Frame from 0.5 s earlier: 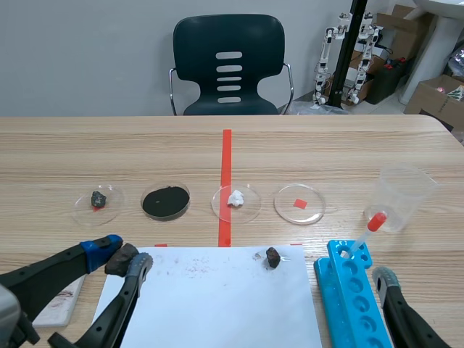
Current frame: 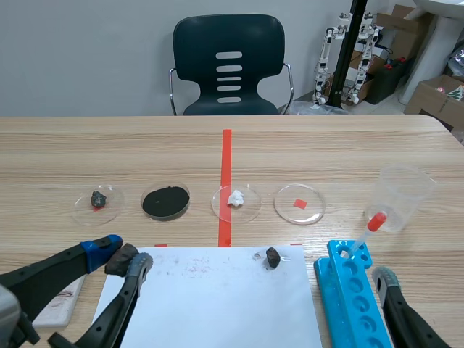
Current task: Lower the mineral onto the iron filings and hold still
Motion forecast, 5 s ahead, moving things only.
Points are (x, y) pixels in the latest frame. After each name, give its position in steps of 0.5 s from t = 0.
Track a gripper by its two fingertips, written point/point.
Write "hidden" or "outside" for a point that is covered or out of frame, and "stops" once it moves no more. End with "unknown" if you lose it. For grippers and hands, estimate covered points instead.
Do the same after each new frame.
dark brown mineral rock: (122, 260) (128, 255) (134, 249) (138, 244) hidden hidden hidden hidden hidden hidden hidden
robot's left gripper: (131, 248)/(146, 258) (133, 250)/(148, 259) (135, 285)/(147, 292) (148, 207)/(159, 210) (159, 167)/(169, 168) (166, 175)/(174, 175) (167, 181)/(175, 181) (168, 190)/(176, 190) stops

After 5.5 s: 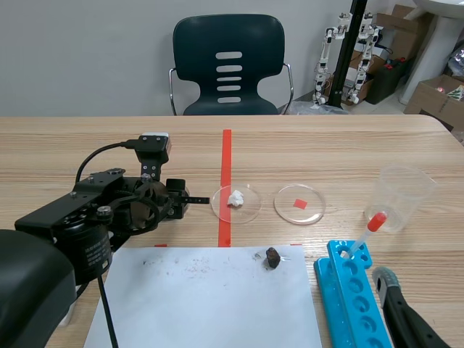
dark brown mineral rock: hidden hidden hidden hidden hidden (134, 189) (136, 223) (127, 239) stops
robot's left gripper: (170, 193)/(177, 193) (170, 193)/(177, 193) (170, 193)/(177, 193) (170, 178)/(178, 179) (132, 130)/(142, 132) (137, 161)/(150, 168) (145, 216)/(158, 227) (135, 228)/(148, 239) stops

